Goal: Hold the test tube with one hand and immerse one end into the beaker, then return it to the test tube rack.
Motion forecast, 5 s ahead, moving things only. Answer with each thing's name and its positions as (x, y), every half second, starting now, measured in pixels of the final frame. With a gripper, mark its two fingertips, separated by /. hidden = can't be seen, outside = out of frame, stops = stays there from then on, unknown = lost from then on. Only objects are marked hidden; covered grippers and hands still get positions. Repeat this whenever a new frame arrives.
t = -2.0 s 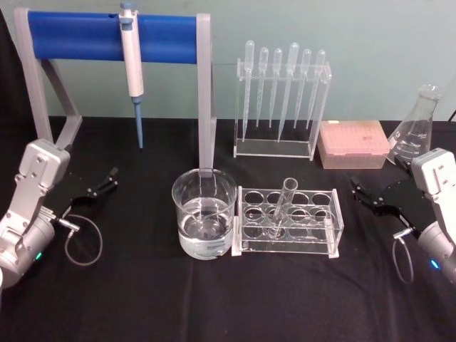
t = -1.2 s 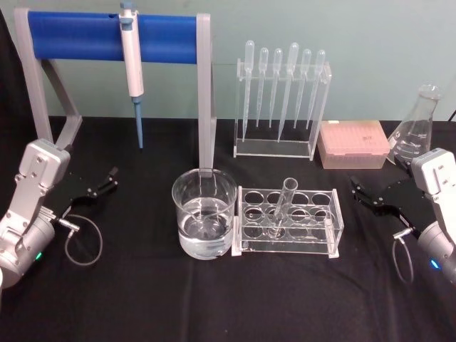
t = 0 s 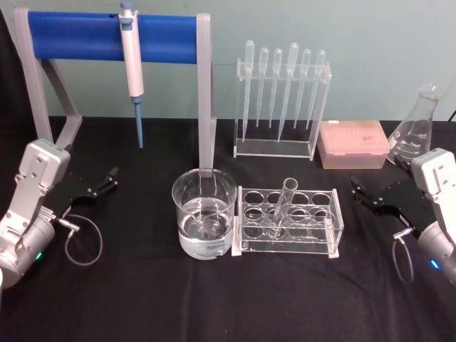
robot's right gripper: (355, 183)/(395, 162) (363, 173)/(405, 151) (370, 200)/(406, 169) (341, 241)/(369, 200) (302, 247)/(328, 206) (280, 234)/(306, 196) (270, 222)/(299, 187) (270, 220)/(298, 186) (275, 212)/(292, 192) (282, 207)/(289, 198) (282, 203)/(289, 194)

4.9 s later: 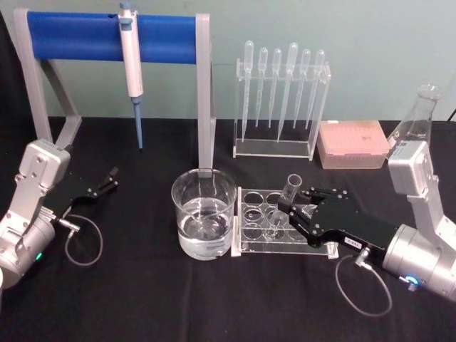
glass test tube: (283, 207) (286, 185) (290, 161) (298, 139) (300, 131) stops
robot's right gripper: (282, 205)/(289, 197) (285, 179)/(293, 171) (288, 152)/(296, 144) (298, 129)/(305, 120) (299, 122)/(307, 113) (302, 119)/(310, 110) stops

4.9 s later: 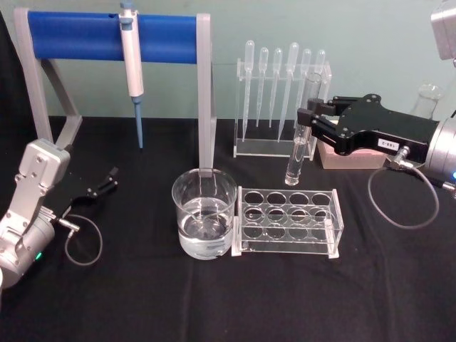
glass test tube: (303, 129) (303, 129) (303, 129) (303, 129) (303, 129) (303, 129) (303, 129) (278, 125) (231, 127) (209, 148) (207, 177)
robot's right gripper: (303, 119)/(310, 111) (303, 119)/(310, 111) (303, 119)/(310, 111) (303, 119)/(310, 111) (303, 119)/(310, 111) (303, 119)/(310, 111) (303, 119)/(310, 111) (283, 116)/(290, 107) (223, 115)/(230, 105) (200, 139)/(207, 130) (203, 172)/(210, 163)

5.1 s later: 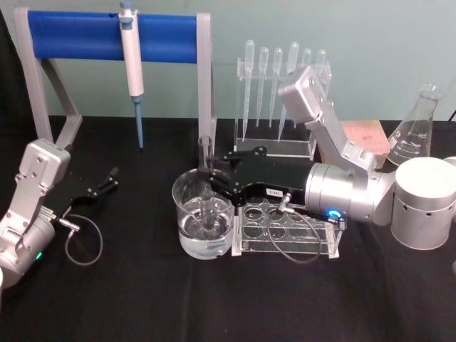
glass test tube: (207, 183) (207, 190) (207, 194) stops
robot's right gripper: (203, 176)/(210, 167) (203, 184)/(210, 175) (205, 188)/(211, 178) stops

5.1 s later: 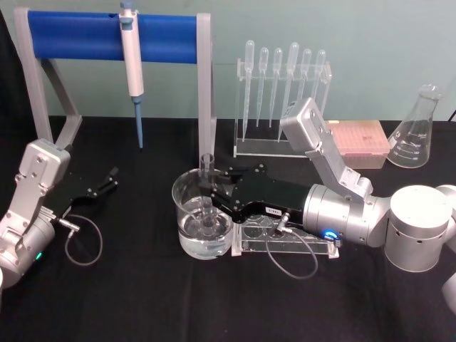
glass test tube: (207, 195) (207, 195) (207, 195) (207, 195) (207, 195) (207, 195) (207, 195) (207, 195) (207, 195) (210, 182) (213, 155)
robot's right gripper: (205, 191)/(211, 181) (205, 191)/(211, 181) (205, 191)/(211, 181) (205, 191)/(211, 181) (205, 191)/(211, 181) (205, 191)/(211, 181) (205, 191)/(211, 181) (205, 191)/(211, 181) (205, 191)/(211, 181) (207, 177)/(214, 168) (210, 148)/(217, 138)

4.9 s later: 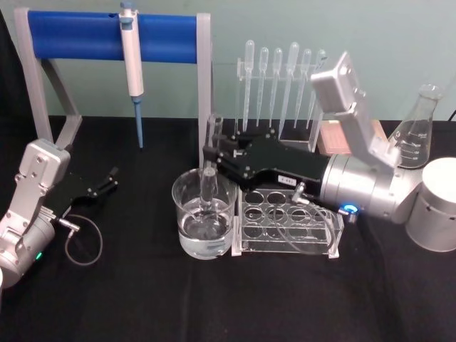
glass test tube: (210, 162) (224, 130) (265, 129) (293, 148) (293, 169) (289, 178) (286, 184) (283, 191) (281, 199) (287, 204) (289, 206)
robot's right gripper: (209, 154)/(215, 144) (224, 121)/(231, 111) (263, 118)/(270, 108) (298, 143)/(305, 133) (294, 165)/(301, 155) (293, 171)/(299, 161) (288, 175)/(295, 166) (284, 183)/(290, 174) (281, 193)/(287, 184) (278, 195)/(288, 182) (279, 178)/(304, 150)

